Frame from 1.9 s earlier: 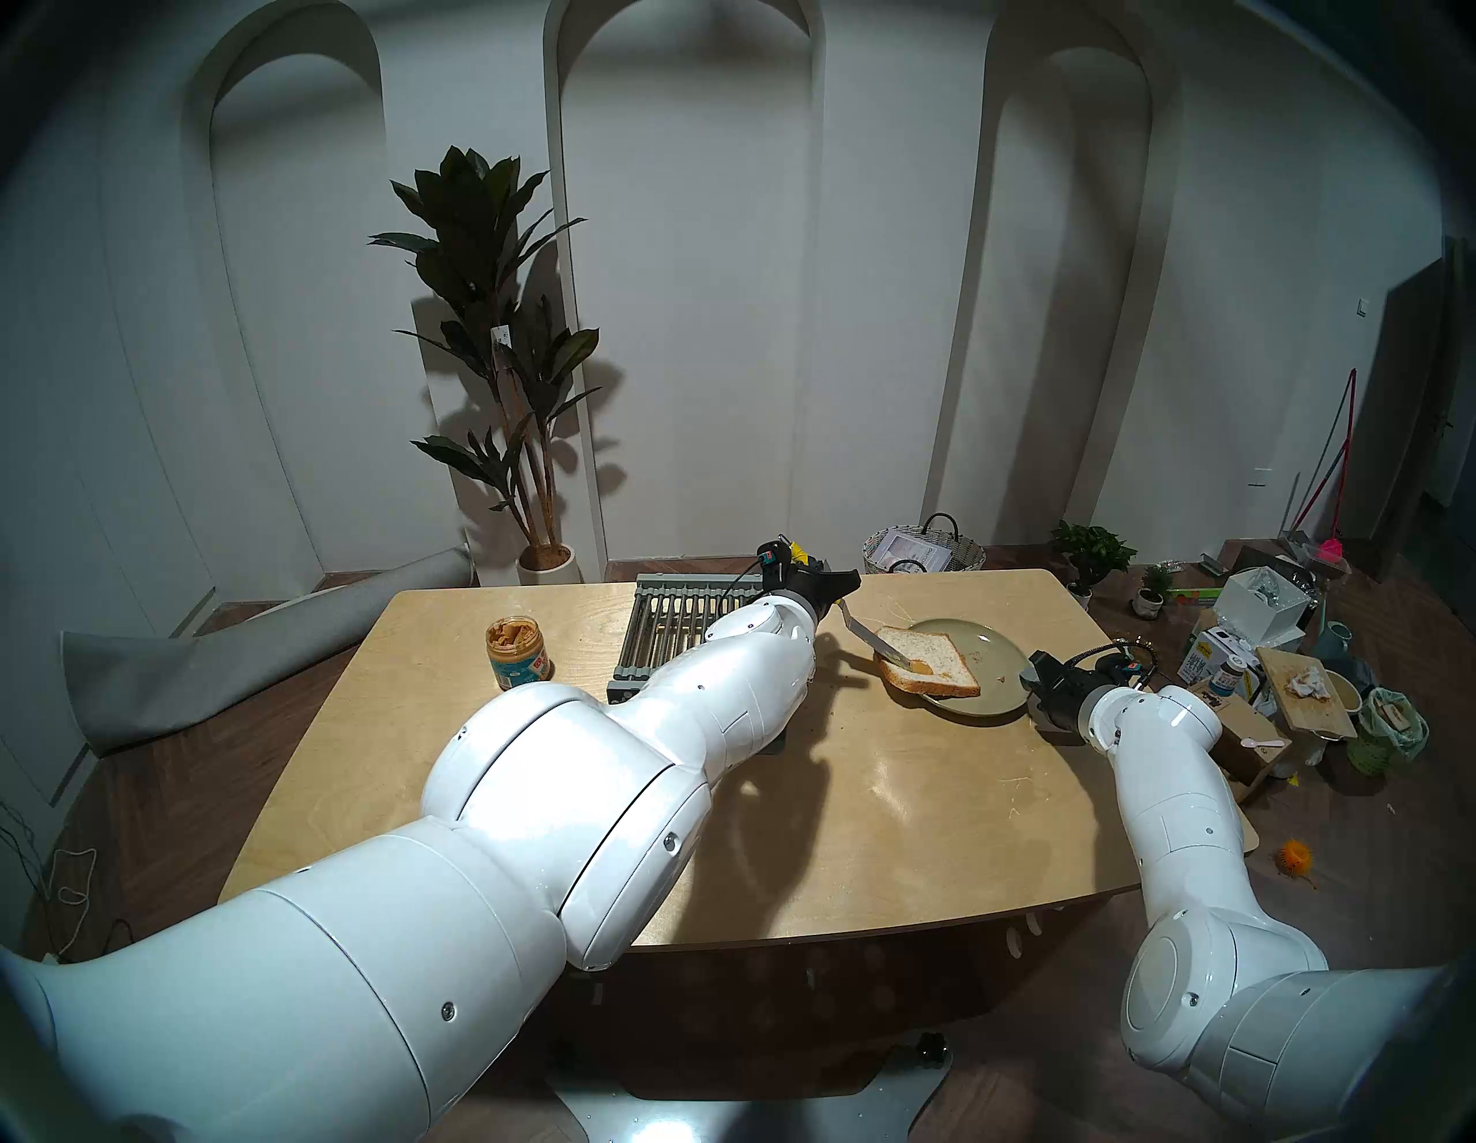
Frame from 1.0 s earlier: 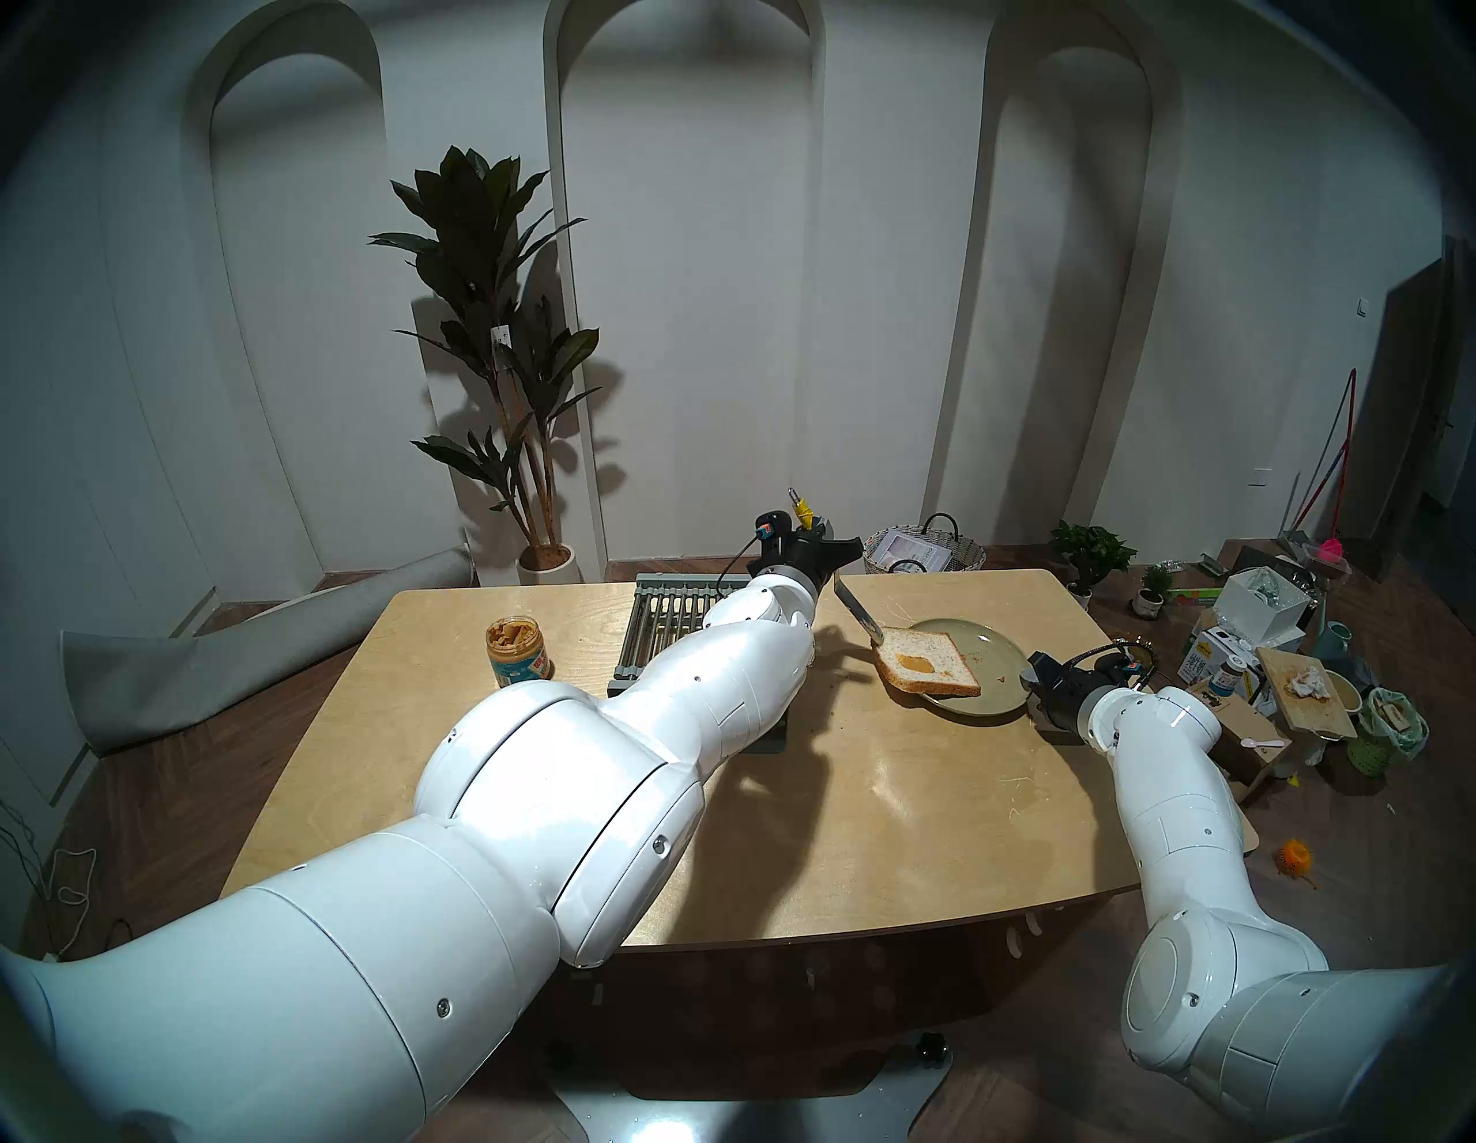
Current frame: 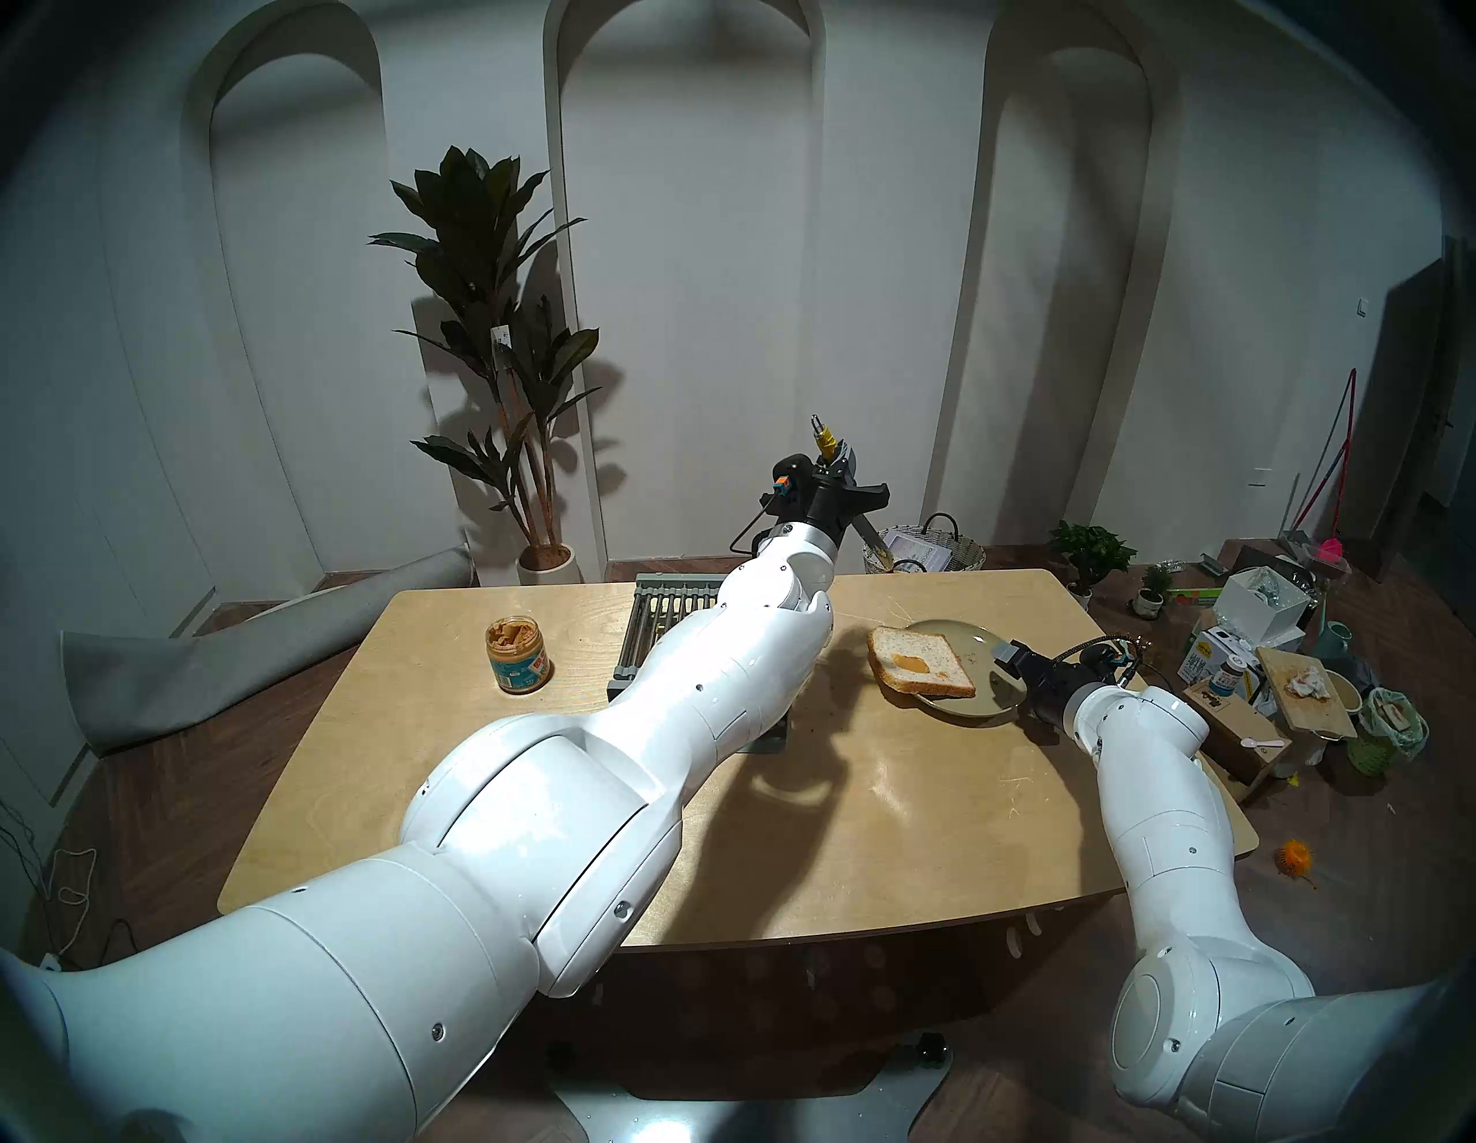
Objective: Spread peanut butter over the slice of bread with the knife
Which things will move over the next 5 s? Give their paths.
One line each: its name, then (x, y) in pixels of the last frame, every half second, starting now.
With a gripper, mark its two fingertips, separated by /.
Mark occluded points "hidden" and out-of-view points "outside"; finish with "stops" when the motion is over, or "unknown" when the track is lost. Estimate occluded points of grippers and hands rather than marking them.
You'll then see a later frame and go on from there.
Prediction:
yellow-handled knife: (851, 495) (826, 482) (740, 452) (665, 482) (645, 483) (640, 496) (623, 508) (603, 518) (583, 528) (590, 535) (600, 526)
robot's left gripper: (835, 439)/(839, 438) (809, 422)/(813, 422) (713, 398)/(718, 397) (636, 440)/(641, 439) (629, 430)/(634, 429) (631, 439)/(636, 439) (625, 471)/(630, 471) (603, 486)/(608, 486) (580, 479)/(586, 479) (589, 498)/(595, 499) (599, 494)/(605, 495)
robot's right gripper: (1018, 678)/(986, 649) (1060, 629)/(1025, 599) (1068, 511)/(1026, 490) (973, 492)/(927, 480) (933, 506)/(884, 499) (921, 520)/(869, 517) (921, 522)/(869, 522) (916, 522)/(863, 525) (911, 518)/(857, 522) (925, 503)/(871, 505) (937, 503)/(883, 503)

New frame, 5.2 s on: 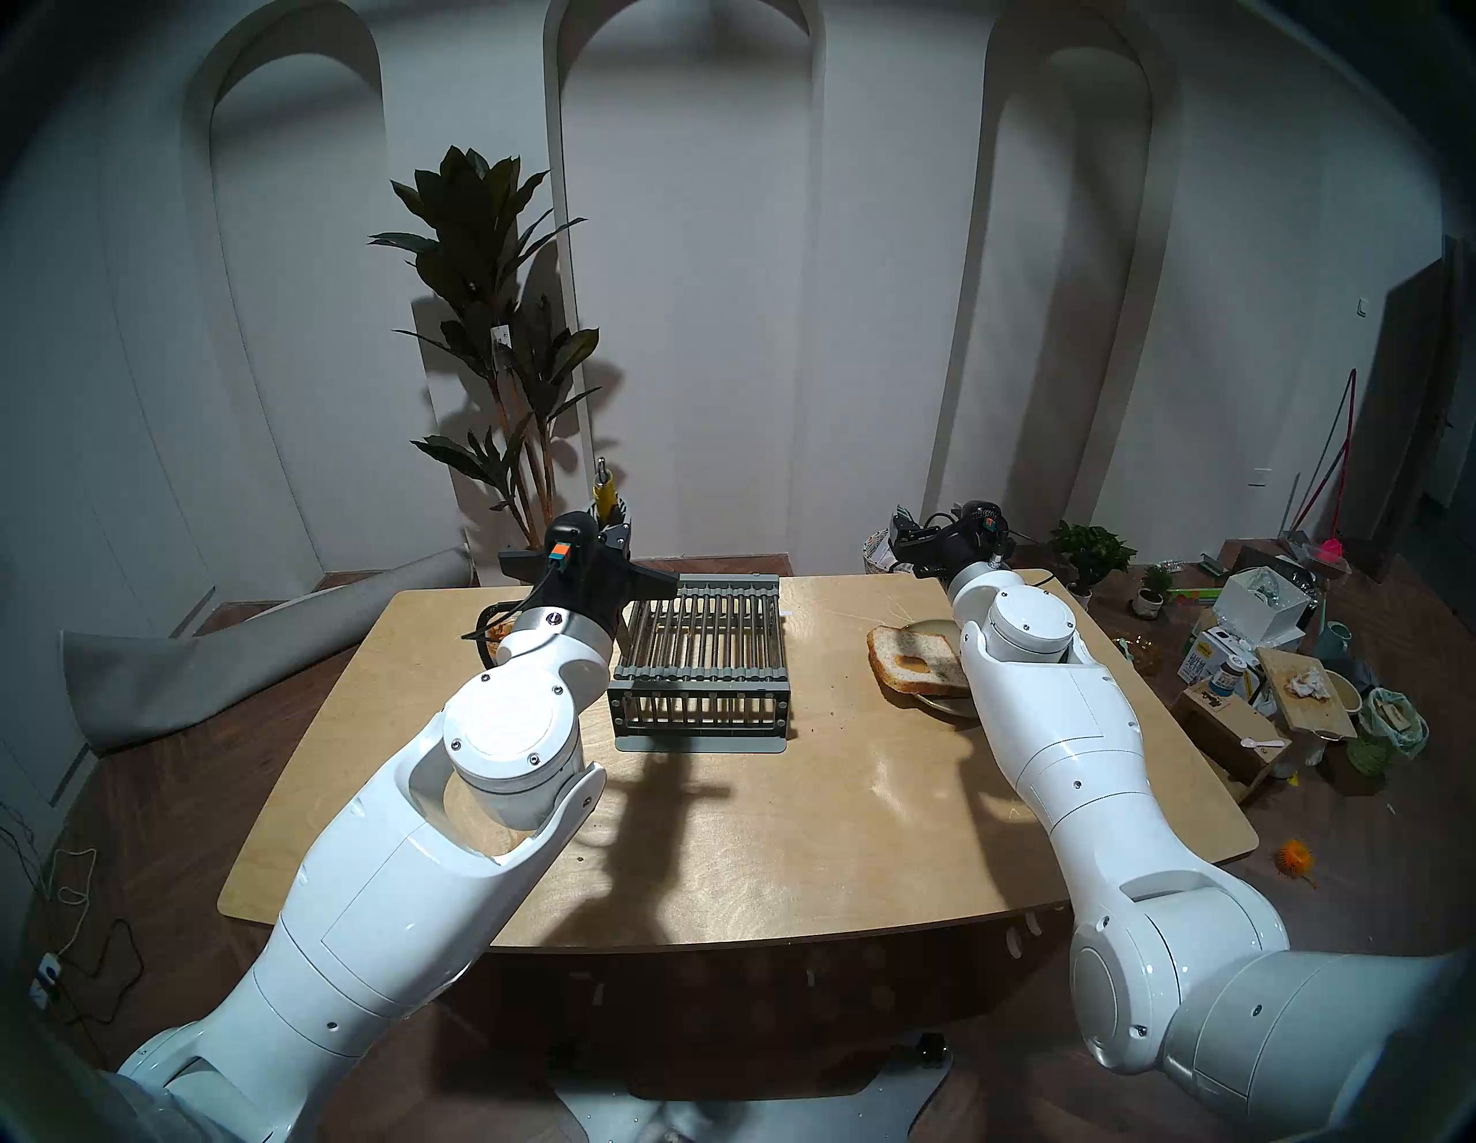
yellow-handled knife: (604, 521) (593, 502) (600, 512) (625, 537) (631, 543) (632, 553) (637, 574) (645, 595) (653, 615) (655, 637) (655, 647)
robot's left gripper: (609, 497)/(615, 498) (591, 467)/(597, 467) (599, 471)/(605, 472) (627, 496)/(632, 497) (627, 499)/(632, 500) (630, 510)/(635, 511) (632, 529)/(637, 529) (643, 551)/(648, 551) (651, 573)/(655, 574) (651, 591)/(656, 592) (613, 600)/(674, 603)

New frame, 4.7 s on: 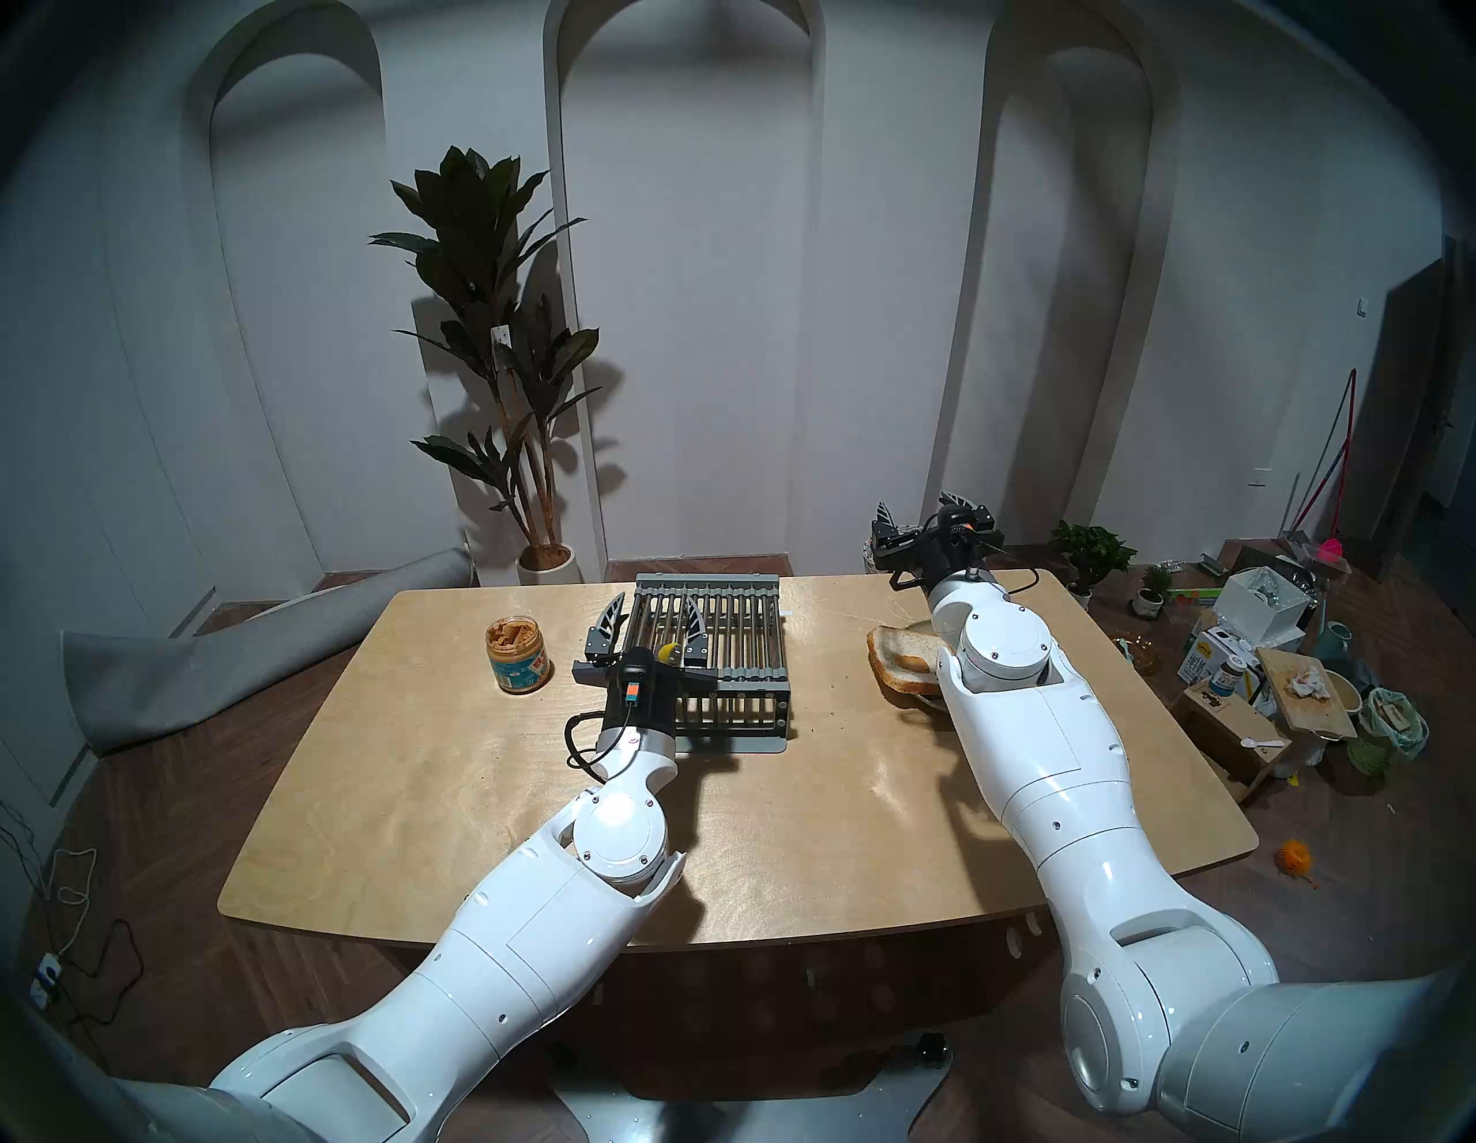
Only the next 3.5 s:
robot's left gripper: (644, 597)/(658, 598) (595, 586)/(665, 588) (585, 521)/(664, 521) (525, 494)/(605, 505) (462, 478)/(536, 500) (453, 505)/(516, 518) (438, 527)/(494, 525) (459, 528)/(518, 526)
robot's right gripper: (929, 491)/(871, 500) (926, 494)/(868, 501) (918, 494)/(860, 501) (895, 494)/(838, 501) (872, 506)/(815, 510) stops

